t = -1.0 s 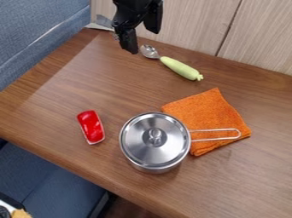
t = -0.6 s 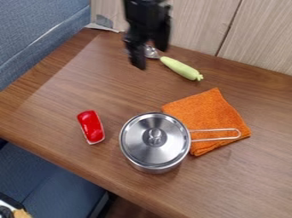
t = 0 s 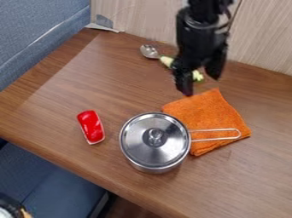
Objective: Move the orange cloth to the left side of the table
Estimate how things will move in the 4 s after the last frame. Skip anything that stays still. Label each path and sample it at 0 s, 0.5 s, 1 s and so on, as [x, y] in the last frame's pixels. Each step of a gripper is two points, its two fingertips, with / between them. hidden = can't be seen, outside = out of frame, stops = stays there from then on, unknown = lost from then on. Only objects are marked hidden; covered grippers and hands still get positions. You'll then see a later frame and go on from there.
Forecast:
orange cloth: [207, 121] [207, 121] [203, 119] [189, 112] [149, 91] [115, 79] [107, 77] [105, 78] [104, 78]
black robot gripper: [188, 95]/[214, 79] [197, 123]/[224, 110] [195, 128]/[222, 116] [180, 121]/[205, 108] [143, 101]/[164, 88] [110, 86]/[128, 72] [100, 68]/[118, 52] [96, 49]/[115, 31] [94, 38]/[113, 18]

